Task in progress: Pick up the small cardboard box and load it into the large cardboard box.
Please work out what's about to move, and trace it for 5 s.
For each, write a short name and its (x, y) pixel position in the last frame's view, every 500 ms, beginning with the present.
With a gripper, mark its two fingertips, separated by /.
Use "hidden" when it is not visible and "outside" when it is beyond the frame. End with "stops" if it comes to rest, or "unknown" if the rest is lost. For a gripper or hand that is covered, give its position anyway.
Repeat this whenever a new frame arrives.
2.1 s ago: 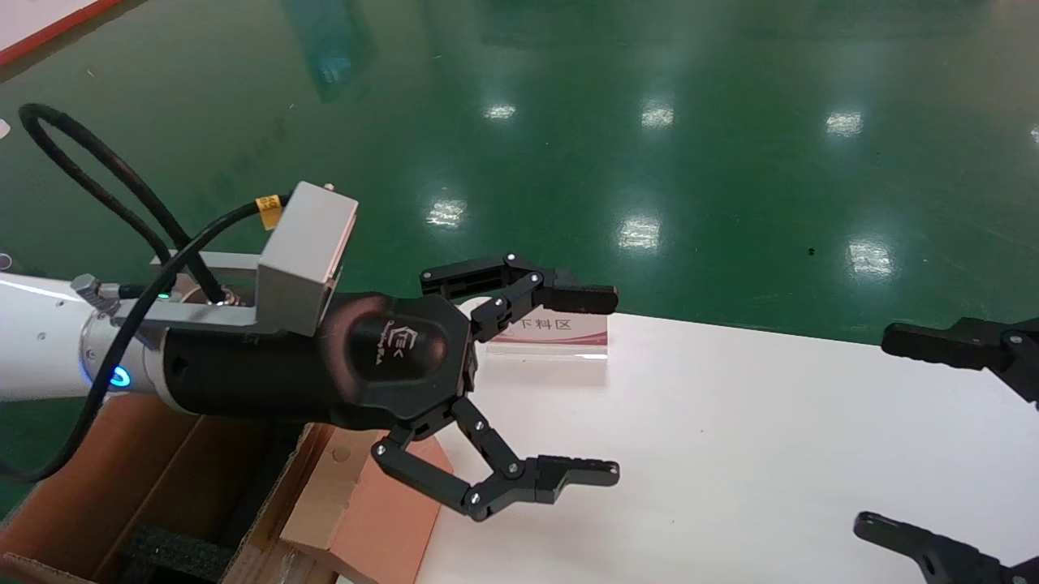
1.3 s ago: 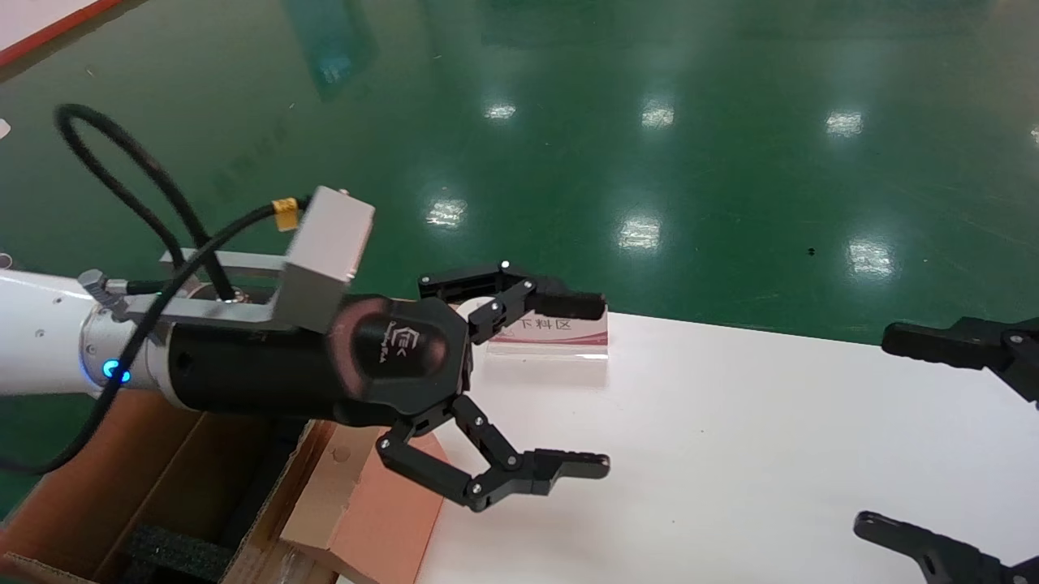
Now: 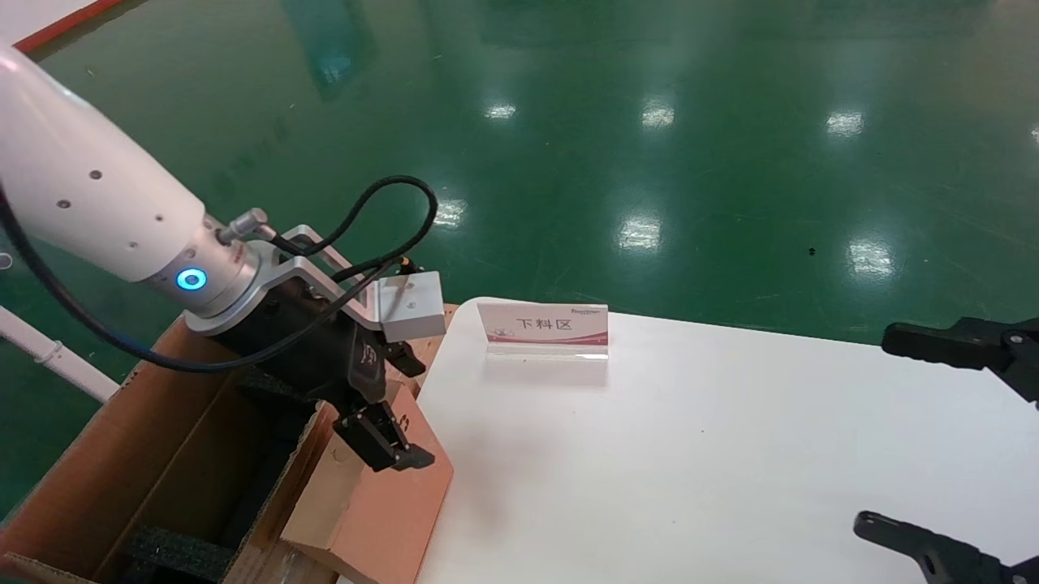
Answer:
robot's left gripper: (452, 450)/(452, 371) (411, 428)/(398, 359) (416, 424)/(395, 360) (420, 441)/(398, 376) (422, 440)/(397, 377) (427, 441)/(398, 381) (422, 449)/(393, 389) (418, 456)/(390, 395) (416, 457)/(389, 397) (417, 457)/(390, 398) (416, 452)/(394, 405)

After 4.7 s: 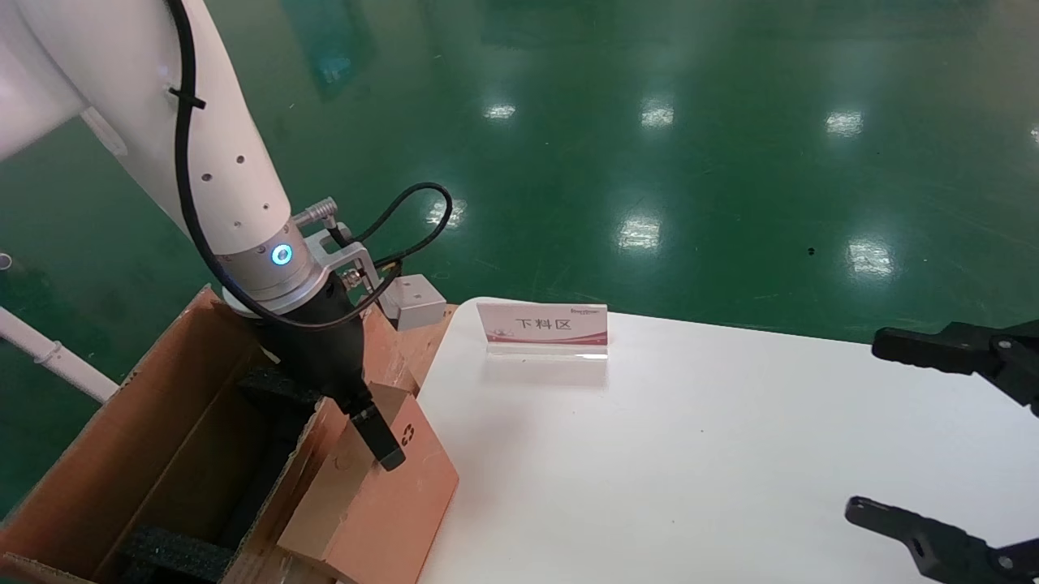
small cardboard box: (370, 492) (360, 483) (359, 414) (314, 182) (179, 140) (111, 231) (101, 350) (114, 400) (124, 421) (121, 436) (118, 435)
robot's left gripper: (416, 455)/(391, 400) (415, 448)/(397, 410) (424, 355)/(411, 332) (368, 114)/(351, 88) (211, 64)/(190, 34) (159, 148)/(139, 121) (147, 279)/(128, 256) (164, 316)/(144, 299) (173, 344)/(153, 330) (165, 365)/(146, 351) (164, 366)/(145, 352)
robot's right gripper: outside outside (1010, 551)/(1016, 497) (1009, 528)/(1010, 516) (1009, 528)/(1010, 517) (1009, 528)/(1010, 517) (1009, 528)/(1010, 517) (1009, 545)/(1015, 502) outside/(1036, 469) outside outside

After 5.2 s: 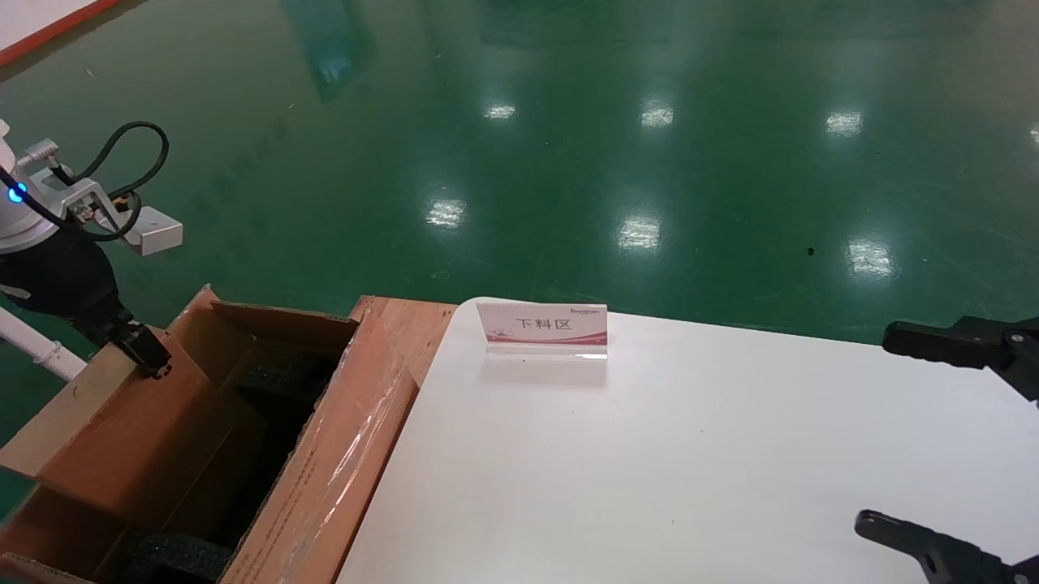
small cardboard box: (117, 433) (127, 420) (140, 421) (152, 421) (166, 434) (181, 454) (213, 471) (247, 480) stops
robot's left gripper: (165, 362)/(146, 348) (162, 356)/(146, 343) (170, 348)/(155, 337) (177, 356)/(162, 344) (184, 348)/(170, 337) (186, 347)/(168, 333) (210, 332)/(179, 306) (341, 236)/(306, 195) (468, 303)/(440, 260) (603, 413)/(581, 357) (681, 458)/(665, 373)

